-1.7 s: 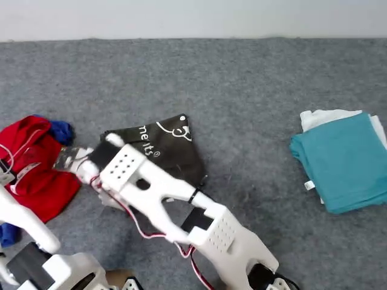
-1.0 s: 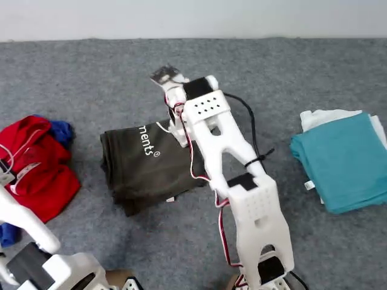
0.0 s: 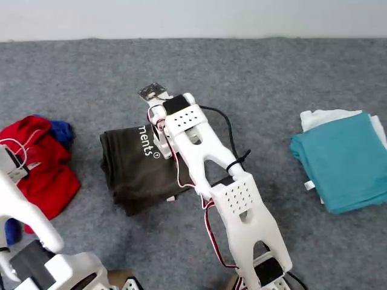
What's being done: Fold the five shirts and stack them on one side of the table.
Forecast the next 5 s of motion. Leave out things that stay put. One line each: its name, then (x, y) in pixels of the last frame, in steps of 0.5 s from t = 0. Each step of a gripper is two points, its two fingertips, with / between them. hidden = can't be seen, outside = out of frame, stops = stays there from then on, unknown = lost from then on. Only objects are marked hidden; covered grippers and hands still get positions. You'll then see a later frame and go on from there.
dark olive shirt: (154, 163) (152, 162) (172, 150) (222, 131) (270, 130) (318, 129) (336, 141) (340, 149) (342, 154) (343, 159) (345, 164)
right gripper: (172, 161)/(180, 156) (172, 158)/(179, 154) (195, 144)/(200, 142) (247, 127)/(252, 126) (294, 128)/(300, 129) (342, 129)/(348, 132) (365, 151)/(369, 155) (367, 164)/(372, 168) (351, 160)/(358, 165) (334, 156)/(345, 161) (318, 152)/(331, 158)

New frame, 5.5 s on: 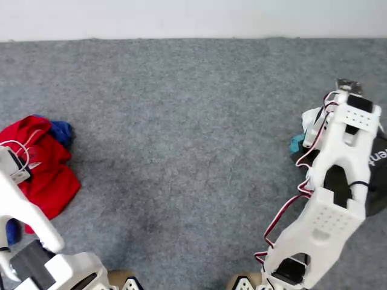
left gripper: (24, 182)/(30, 178) (26, 184)/(32, 180) (78, 197)/(93, 196) (110, 209)/(121, 210) (114, 210)/(122, 211) stops
right gripper: (307, 153)/(318, 158) (302, 149)/(312, 153) (297, 159)/(308, 162) (282, 180)/(290, 180) (261, 196)/(267, 194) (261, 207)/(266, 205) (261, 207)/(266, 205) (261, 211)/(266, 210) (261, 213)/(266, 211) (261, 213)/(266, 211) (258, 216)/(264, 214)

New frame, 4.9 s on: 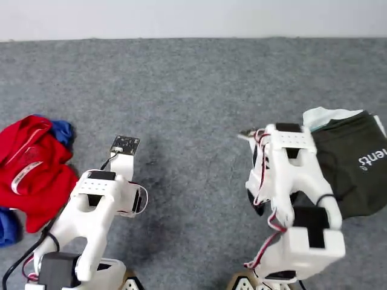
left gripper: (115, 210)/(123, 211) (115, 210)/(123, 211) (115, 210)/(123, 211) (117, 209)/(127, 211) (89, 192)/(104, 191) (46, 178)/(62, 172) (15, 176)/(31, 165) (21, 182)/(38, 172) (20, 172)/(38, 161) (25, 164)/(45, 152) (34, 166)/(58, 155)

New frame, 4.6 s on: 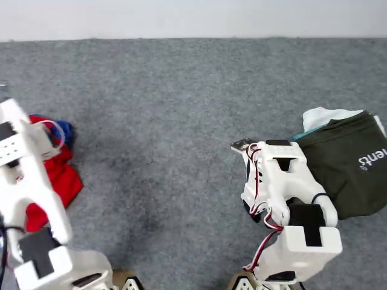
left gripper: (33, 164)/(56, 152) (35, 166)/(59, 156) (36, 168)/(62, 160) (36, 168)/(56, 159) (35, 166)/(47, 157) (41, 163)/(58, 155) (46, 160)/(69, 154) (38, 157)/(63, 150) (35, 161)/(59, 154) (45, 167)/(65, 163) (50, 169)/(67, 165)

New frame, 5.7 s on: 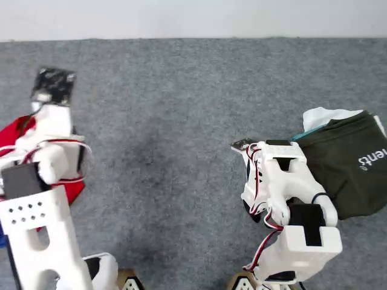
red shirt: (35, 171) (35, 171) (35, 171) (35, 171) (34, 171) (38, 166) (39, 167) (39, 169) (38, 169) (41, 165) (53, 145)
left gripper: (57, 170)/(68, 169) (42, 173)/(56, 169) (38, 170)/(59, 166) (39, 170)/(61, 165) (41, 167)/(50, 164) (59, 147)/(70, 144) (47, 149)/(64, 144) (25, 157)/(49, 151) (35, 164)/(54, 158) (47, 163)/(60, 159) (64, 133)/(72, 130)

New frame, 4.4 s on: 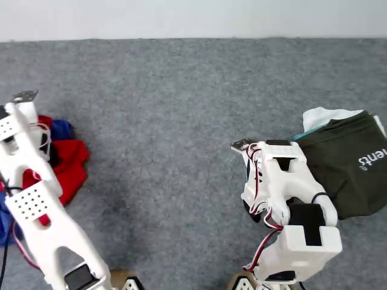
red shirt: (38, 169) (51, 149) (79, 133) (153, 138) (148, 158) (149, 168) (151, 148) (154, 128) (204, 128) (158, 159) (157, 163)
left gripper: (44, 169)/(57, 164) (60, 139)/(70, 136) (91, 117)/(97, 116) (154, 133)/(160, 135) (134, 163)/(140, 166) (125, 184)/(130, 187) (129, 155)/(135, 158) (134, 126)/(140, 129) (182, 106)/(189, 109) (104, 150)/(113, 151) (98, 166)/(115, 167)

